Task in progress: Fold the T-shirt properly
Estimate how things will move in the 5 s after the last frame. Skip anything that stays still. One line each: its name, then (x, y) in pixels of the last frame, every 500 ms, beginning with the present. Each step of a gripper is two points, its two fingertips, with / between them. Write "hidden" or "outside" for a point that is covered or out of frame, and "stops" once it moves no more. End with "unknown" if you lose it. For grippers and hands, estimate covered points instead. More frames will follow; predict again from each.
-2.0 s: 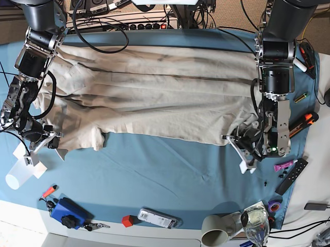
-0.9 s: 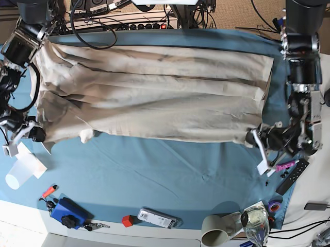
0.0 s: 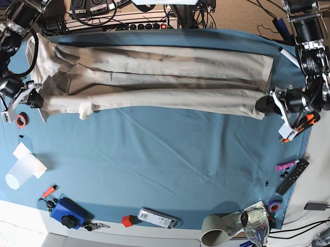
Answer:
beige T-shirt: (150, 78) (150, 77) (150, 77) (150, 77) (150, 77) (150, 77) (148, 76) (132, 76) (117, 77) (111, 77) (110, 77)
robot's left gripper: (257, 112)/(256, 111) (257, 100)/(256, 100) (256, 90)/(255, 90) (263, 92)/(252, 88) (261, 93)/(250, 91) (260, 85)/(257, 86) (255, 87)/(253, 86) (222, 85)/(220, 84) (163, 89)/(161, 87) (125, 84)/(123, 82) (126, 90)/(114, 80)
robot's right gripper: (42, 101)/(42, 101) (46, 86)/(45, 86) (52, 72)/(52, 72) (59, 69)/(54, 69) (59, 68)/(54, 68) (58, 67)/(53, 67) (58, 67)/(53, 68) (58, 68)/(53, 69) (58, 70)/(52, 70) stops

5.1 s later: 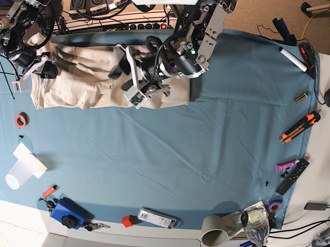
beige T-shirt: (110, 77) (110, 77) (110, 77) (110, 77) (110, 77) (110, 77) (104, 77) (89, 80) (77, 84) (87, 82) (96, 81)
robot's left gripper: (122, 89)/(110, 78) (135, 86)/(135, 85) (141, 85)/(140, 85) (142, 77)/(141, 77) (140, 77)/(140, 76) (140, 77)/(140, 77) (139, 79)/(139, 79) (140, 77)/(140, 76) (161, 73)/(161, 73) (194, 70)/(194, 70) (196, 69)/(196, 69)
robot's right gripper: (57, 71)/(52, 71) (57, 73)/(52, 73) (33, 81)/(28, 81) (29, 70)/(17, 70) (30, 68)/(20, 65) (58, 73)/(49, 71) (57, 69)/(56, 69) (16, 97)/(15, 96) (26, 95)/(25, 94) (35, 105)/(34, 105) (76, 85)/(75, 86)

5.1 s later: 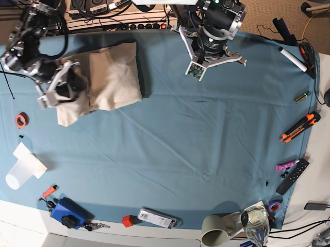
robot's left gripper: (197, 68)/(197, 68) (197, 69)/(197, 69) (197, 65)/(196, 65) (197, 62)/(196, 62) (197, 62)/(196, 62) (197, 62)/(196, 62) (212, 73)/(212, 72) (260, 60)/(260, 60) (259, 16)/(259, 16) outside outside
robot's right gripper: (84, 83)/(83, 83) (101, 76)/(96, 79) (107, 81)/(100, 87) (85, 86)/(78, 90) (109, 62)/(103, 65) (103, 88)/(97, 91) (97, 89)/(94, 91) (58, 71)/(57, 71) (65, 30)/(64, 30) outside outside

